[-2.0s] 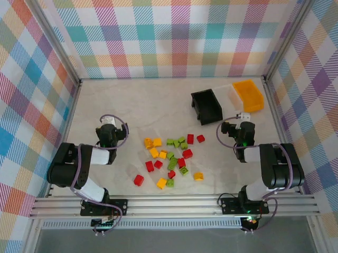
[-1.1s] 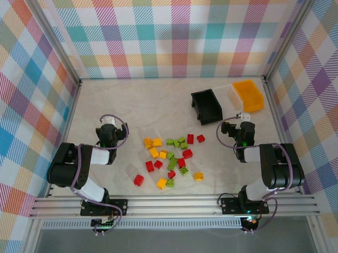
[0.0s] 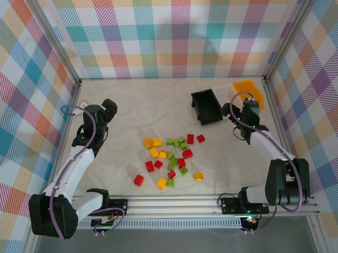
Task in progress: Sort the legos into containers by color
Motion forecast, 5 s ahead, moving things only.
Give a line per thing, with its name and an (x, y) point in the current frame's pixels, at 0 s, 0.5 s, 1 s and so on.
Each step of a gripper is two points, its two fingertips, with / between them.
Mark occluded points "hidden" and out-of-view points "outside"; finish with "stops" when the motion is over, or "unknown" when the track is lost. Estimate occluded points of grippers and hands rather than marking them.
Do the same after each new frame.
black bin: (206, 107) (206, 107) (197, 105) (171, 110) (155, 113) (152, 115) stops
white bin: (228, 101) (228, 101) (220, 103) (194, 108) (179, 114) (176, 114) stops
yellow bin: (248, 96) (248, 96) (242, 101) (217, 107) (203, 114) (200, 115) stops
robot's left gripper: (97, 118)/(109, 103) (124, 128)/(139, 119) (125, 131)/(140, 123) (119, 139)/(135, 130) (116, 144)/(131, 134) (115, 144)/(131, 135) (115, 145)/(130, 136) (117, 149)/(133, 141) (125, 177)/(143, 175) (131, 177)/(143, 178) (140, 168)/(147, 169)
robot's right gripper: (226, 108)/(239, 116) (213, 101)/(225, 104) (210, 106)/(213, 106) (178, 112)/(181, 112) (164, 116)/(167, 116) (163, 116)/(166, 117) (159, 118)/(168, 119) (156, 113)/(169, 113) (177, 138)/(190, 138) (184, 137)/(198, 138) (190, 138)/(204, 139)

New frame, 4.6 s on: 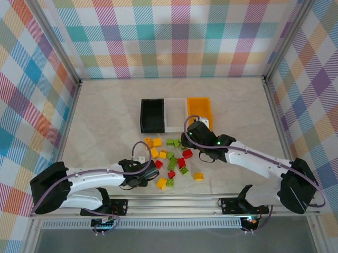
red lego brick: (187, 154) (187, 154) (187, 154) (187, 154) (187, 154) (187, 154) (187, 153) hidden (150, 121) stops
robot's left gripper: (133, 177)/(143, 178) (144, 155)/(151, 155) (149, 119)/(155, 118) (147, 114)/(162, 112) (138, 131)/(157, 128) (125, 150)/(143, 144) (123, 150)/(141, 145) (120, 157)/(138, 150) (120, 158)/(138, 152) (130, 160)/(148, 157) (144, 164)/(156, 164)
robot's right gripper: (185, 137)/(199, 138) (191, 138)/(205, 139) (195, 142)/(210, 144) (197, 144)/(213, 146) (184, 150)/(200, 150) (182, 152)/(193, 151) (181, 147)/(189, 146) (150, 117)/(157, 116) (142, 110)/(156, 108) (162, 125)/(177, 124) (183, 146)/(197, 146)

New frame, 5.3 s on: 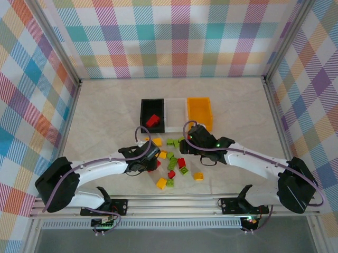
red lego brick: (149, 167) hidden (146, 168) hidden hidden hidden (156, 123) stops
robot's left gripper: (144, 163)/(153, 163) (138, 164)/(149, 164) (131, 166)/(142, 165) (138, 165)/(149, 165) (140, 163)/(145, 163) (147, 119)/(152, 118) (145, 113)/(162, 110) (142, 143)/(161, 142) (129, 153)/(148, 150) (126, 154)/(145, 151) (124, 155)/(143, 152)
robot's right gripper: (183, 146)/(198, 145) (183, 146)/(199, 146) (184, 146)/(199, 145) (185, 144)/(201, 144) (187, 145)/(202, 145) (189, 148)/(204, 148) (190, 154)/(206, 155) (191, 175)/(205, 175) (196, 176)/(204, 176) (194, 123)/(201, 125) (194, 115)/(200, 116)

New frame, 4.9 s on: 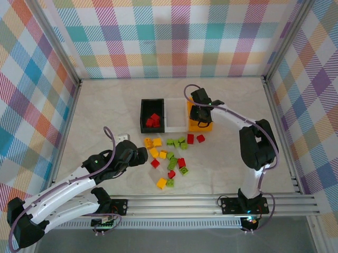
red lego brick: (181, 163) (181, 163) (181, 163) (181, 163) hidden hidden hidden hidden hidden (150, 113) (150, 113)
robot's left gripper: (124, 155)/(143, 152) (124, 155)/(143, 152) (123, 155)/(143, 152) (125, 157)/(145, 154) (126, 157)/(146, 155) (126, 157)/(145, 155) (123, 158)/(142, 155) (120, 160)/(140, 157) (129, 161)/(148, 161) (151, 176)/(166, 182) (154, 179)/(163, 184)
robot's right gripper: (194, 115)/(200, 117) (182, 110)/(189, 111) (172, 111)/(185, 111) (176, 142)/(190, 140) (177, 163)/(190, 160) (178, 161)/(184, 159) (161, 133)/(166, 132) (146, 109)/(154, 109) (159, 119)/(173, 118) (185, 148)/(199, 148) (187, 145)/(201, 145)

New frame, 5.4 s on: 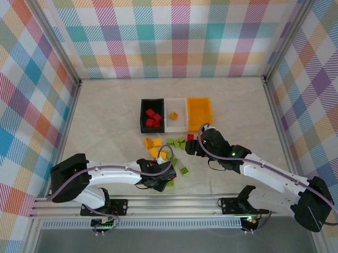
green lego brick: (184, 171) (184, 171) (184, 171) (184, 171) hidden hidden hidden hidden hidden hidden (200, 110)
robot's left gripper: (154, 180)/(162, 184) (159, 157)/(165, 158) (175, 114)/(180, 114) (170, 112)/(187, 112) (147, 138)/(166, 138) (133, 152)/(152, 149) (132, 154)/(151, 151) (132, 154)/(151, 152) (132, 156)/(150, 154) (139, 163)/(158, 165) (161, 179)/(176, 188)
robot's right gripper: (188, 145)/(203, 145) (194, 144)/(209, 146) (196, 147)/(212, 150) (192, 152)/(207, 153) (181, 166)/(193, 164) (179, 170)/(188, 167) (184, 174)/(196, 171) (191, 171)/(197, 170) (196, 114)/(202, 115) (187, 110)/(201, 113) (194, 128)/(209, 130)

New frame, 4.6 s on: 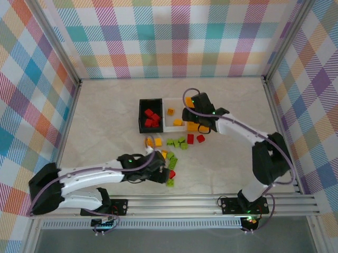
green lego brick: (170, 183) hidden hidden hidden hidden hidden (203, 122) (203, 122) hidden hidden hidden
red lego brick: (172, 174) hidden hidden hidden (172, 174) hidden hidden hidden hidden (145, 118) (145, 118)
robot's left gripper: (146, 169)/(165, 174) (162, 179)/(177, 188) (167, 180)/(174, 184) (179, 130)/(187, 132) (193, 112)/(201, 112) (176, 116)/(194, 117) (131, 152)/(149, 149) (124, 155)/(142, 151) (121, 157)/(140, 153) (128, 158)/(147, 156) (145, 161)/(161, 163)
robot's right gripper: (187, 114)/(201, 116) (195, 127)/(210, 129) (197, 128)/(211, 130) (201, 137)/(215, 140) (201, 142)/(215, 145) (186, 152)/(201, 152) (167, 174)/(180, 169) (169, 173)/(174, 171) (151, 124)/(157, 123) (140, 111)/(152, 109) (159, 116)/(173, 115)

